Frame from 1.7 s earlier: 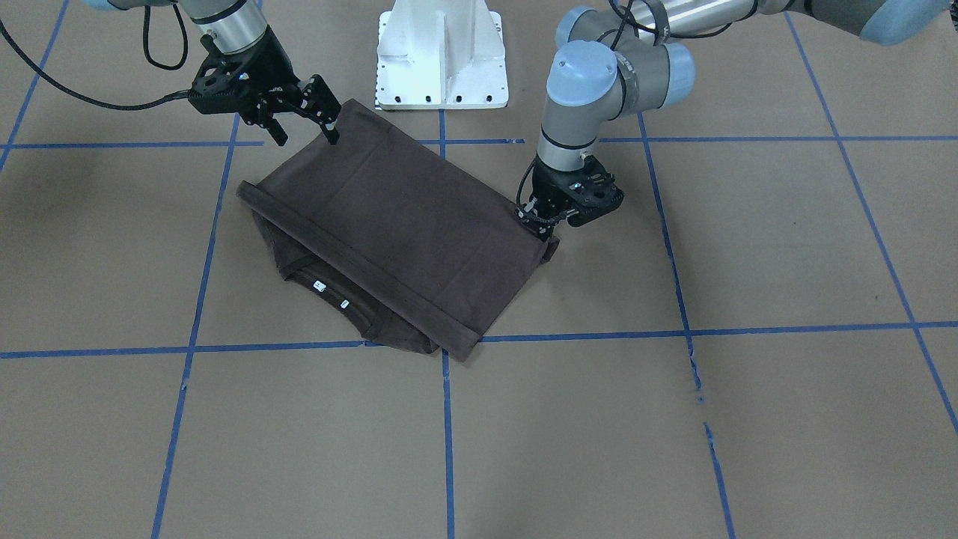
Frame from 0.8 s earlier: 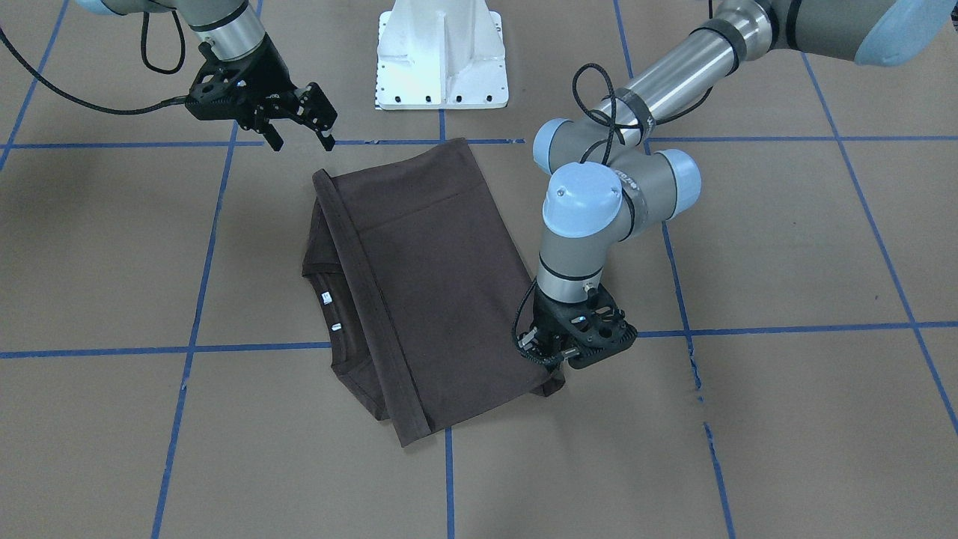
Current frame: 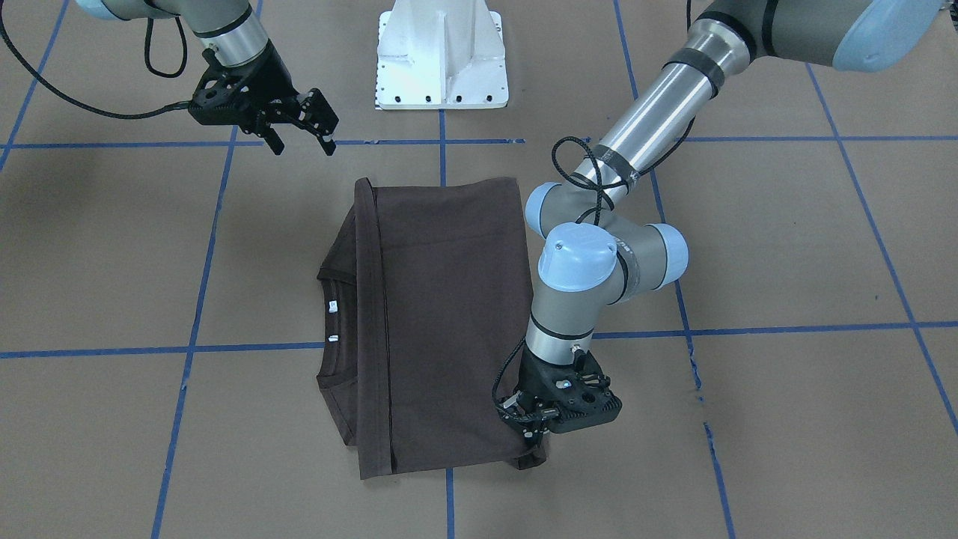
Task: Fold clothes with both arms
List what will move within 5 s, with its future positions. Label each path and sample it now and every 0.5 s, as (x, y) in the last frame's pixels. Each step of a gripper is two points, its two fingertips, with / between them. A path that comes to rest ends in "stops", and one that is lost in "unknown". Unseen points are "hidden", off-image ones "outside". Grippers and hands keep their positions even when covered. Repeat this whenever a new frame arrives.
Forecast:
robot's left gripper: (536, 450)/(532, 451) (551, 444)/(501, 452) (572, 385)/(514, 390) (597, 313)/(538, 314) (598, 304)/(539, 305) (596, 303)/(537, 304) (595, 303)/(536, 303) stops
robot's right gripper: (331, 154)/(284, 153) (344, 160)/(296, 160) (354, 188)/(303, 186) (378, 204)/(326, 202) (384, 193)/(334, 193) (377, 195)/(328, 194) (374, 194)/(325, 193) (366, 198)/(316, 196) (354, 203)/(303, 201) (338, 203)/(286, 200) (333, 208)/(281, 205)

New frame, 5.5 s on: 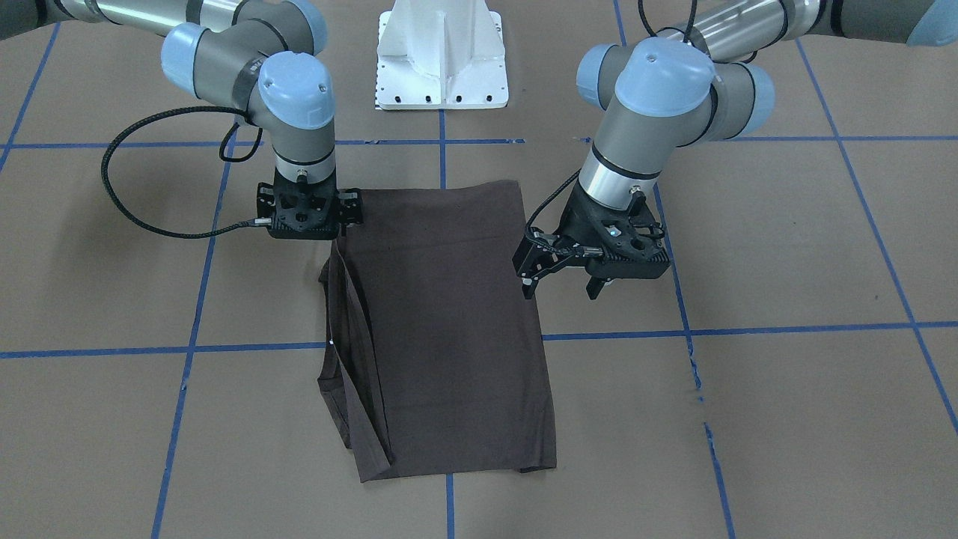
robot's left gripper: (588, 298)/(529, 297) (616, 307)/(555, 304) (628, 311)/(567, 308) (628, 311)/(567, 308) (626, 311)/(565, 308) (627, 311)/(565, 308) (628, 312)/(567, 308) (628, 311)/(567, 308) stops
robot's right gripper: (341, 232)/(286, 230) (374, 279)/(319, 279) (375, 311)/(319, 310) (363, 316)/(308, 315) (343, 324)/(287, 322) (349, 322)/(292, 322) (381, 302)/(326, 303) (373, 299)/(320, 300) (355, 308)/(301, 308) (319, 323)/(263, 322) (311, 331)/(253, 332)

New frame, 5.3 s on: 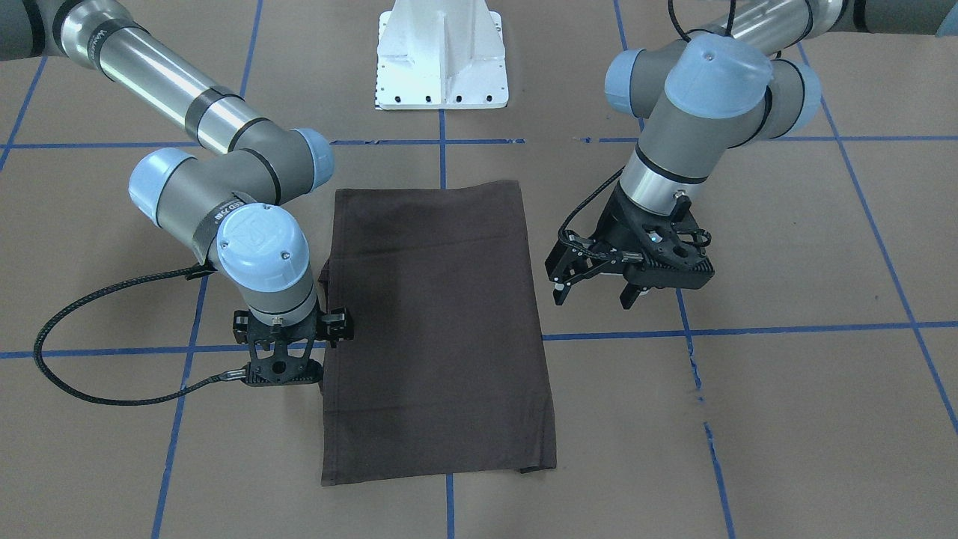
robot's left gripper: (620, 307)/(559, 302) (596, 269)/(544, 269) (536, 216)/(498, 231) (522, 188)/(486, 205) (525, 182)/(490, 200) (524, 183)/(493, 200) (516, 190)/(499, 200) (507, 193)/(505, 194) (505, 176)/(503, 177) stops
robot's right gripper: (330, 341)/(270, 344) (357, 303)/(298, 306) (365, 247)/(308, 247) (370, 241)/(314, 240) (371, 240)/(316, 240) (371, 240)/(315, 240) (370, 240)/(315, 240) (367, 241)/(312, 239) (364, 223)/(311, 216) (373, 192)/(331, 174) (385, 191)/(345, 172)

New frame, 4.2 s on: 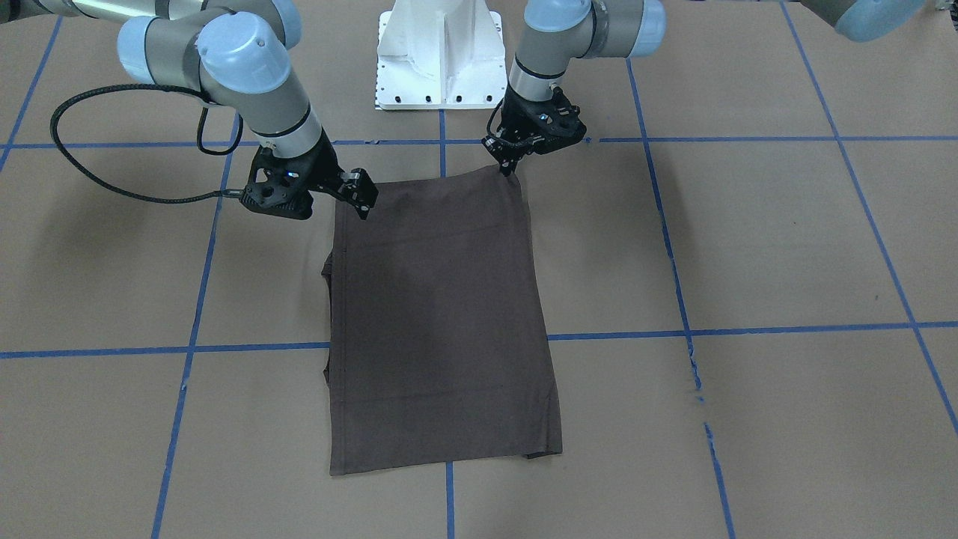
dark brown T-shirt: (440, 322) (440, 321) (440, 320) (440, 319) (440, 319) (440, 318) (440, 317) (436, 313) (434, 307) (435, 297) (444, 253)
robot's left gripper: (508, 175)/(506, 176) (509, 175)/(507, 176) (507, 174)/(505, 175) (505, 173)/(503, 174) (505, 173)/(503, 174) (505, 174)/(504, 174) (506, 174)/(504, 175) (507, 175)/(505, 175) (506, 174)/(505, 175) (503, 157)/(501, 158) (498, 95)/(496, 96)
robot's right gripper: (365, 207)/(316, 196) (380, 186)/(339, 168) (387, 199)/(347, 180) (380, 207)/(340, 187) (372, 206)/(333, 185) (371, 205)/(332, 185) (373, 203)/(337, 185) (366, 201)/(350, 192) (365, 200)/(363, 198) (372, 182)/(369, 181) (370, 132)/(367, 131)

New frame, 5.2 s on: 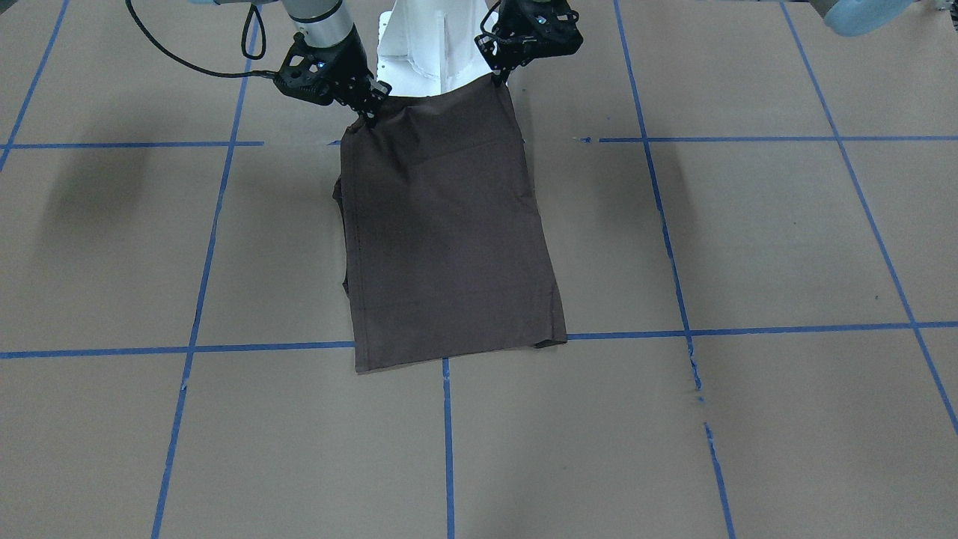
dark brown T-shirt: (448, 234) (449, 247) (450, 272) (450, 294) (445, 298) stops
robot's left gripper: (498, 87)/(496, 87) (517, 139)/(515, 139) (532, 206)/(530, 207) (540, 257)/(537, 259) (591, 331)/(561, 341) (645, 326)/(590, 335) (919, 318)/(844, 309) outside outside outside outside
robot's right gripper: (373, 126)/(370, 125) (380, 176)/(377, 175) (376, 257)/(373, 255) (380, 311)/(377, 309) (377, 369)/(347, 351) (327, 395)/(274, 368) (52, 348)/outside outside outside outside outside

